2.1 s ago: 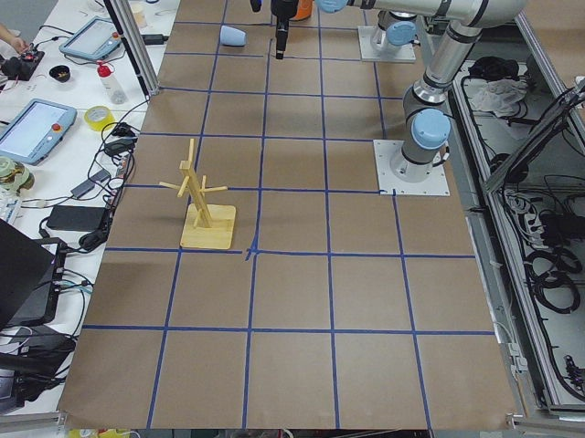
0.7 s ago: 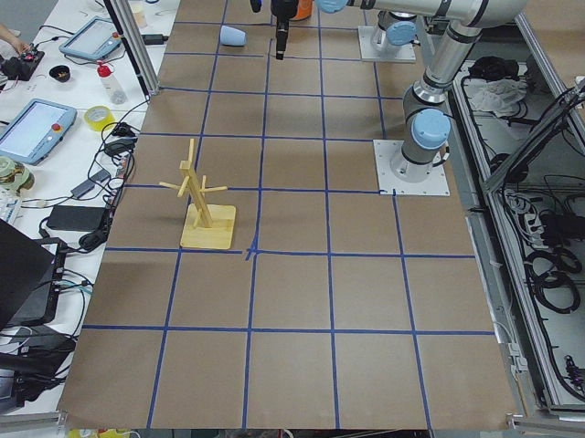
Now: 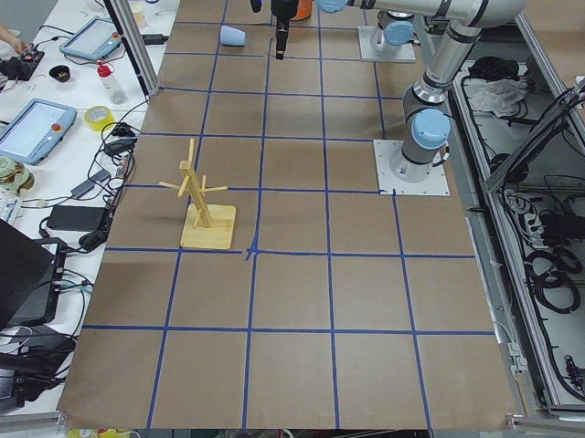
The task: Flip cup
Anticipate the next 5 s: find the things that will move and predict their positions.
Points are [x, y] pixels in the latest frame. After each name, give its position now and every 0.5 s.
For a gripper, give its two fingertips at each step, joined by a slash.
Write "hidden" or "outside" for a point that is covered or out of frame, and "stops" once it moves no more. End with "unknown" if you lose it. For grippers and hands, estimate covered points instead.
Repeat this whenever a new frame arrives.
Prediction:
light blue cup: [232, 36] [232, 36] [232, 36] [232, 36] [232, 36] [231, 35] [228, 35] [233, 52] [239, 72] [244, 91] [247, 96]
robot's right gripper: outside [252, 7]/outside [238, 27]/[242, 15] [232, 41]/[236, 29] [232, 46]/[236, 35] [231, 44]/[234, 34] [229, 45]/[227, 35] [236, 66]/[225, 56] [244, 84]/[228, 79] [254, 97]/[237, 95] [259, 101]/[242, 99]

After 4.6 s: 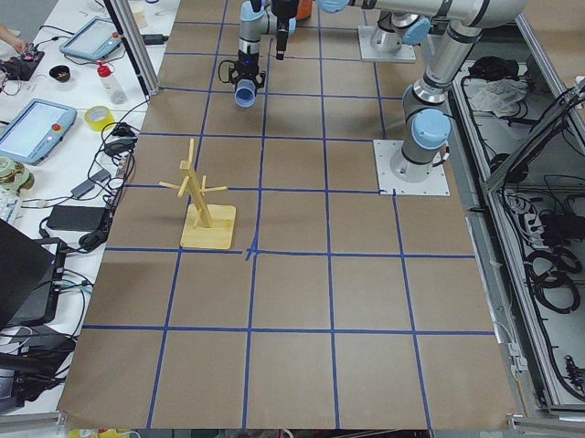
light blue cup: [245, 93] [247, 97] [249, 100] stops
robot's left gripper: [280, 61]/[280, 43] [280, 61]/[280, 43] [280, 61]/[280, 43] [280, 61]/[281, 44] [282, 61]/[282, 44] [280, 66]/[282, 48] [264, 80]/[266, 59] [252, 90]/[253, 67] [245, 102]/[246, 79] [248, 111]/[247, 89] [253, 108]/[250, 86]
robot's right gripper: [255, 98]/[238, 95] [259, 102]/[242, 100] [261, 105]/[244, 103] [262, 102]/[241, 99] [259, 89]/[238, 83] [256, 52]/[241, 40] [258, 14]/[252, 2] outside outside stops

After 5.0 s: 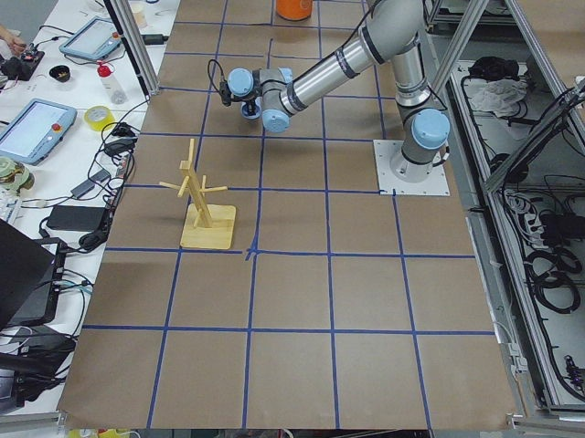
light blue cup: [251, 104] [251, 102] [250, 100] [248, 91] [240, 95] [231, 119] [224, 136] [222, 143] [220, 148] stops
robot's left gripper: [253, 109]/[250, 86] [253, 106]/[250, 85] [249, 94]/[248, 88] [245, 82]/[245, 81] [239, 87]/[239, 86] [233, 113]/[233, 112] [225, 127]/[225, 126] [225, 136]/[225, 135] [224, 138]/[225, 136] [228, 122]/[235, 110] [254, 81]/[261, 68]

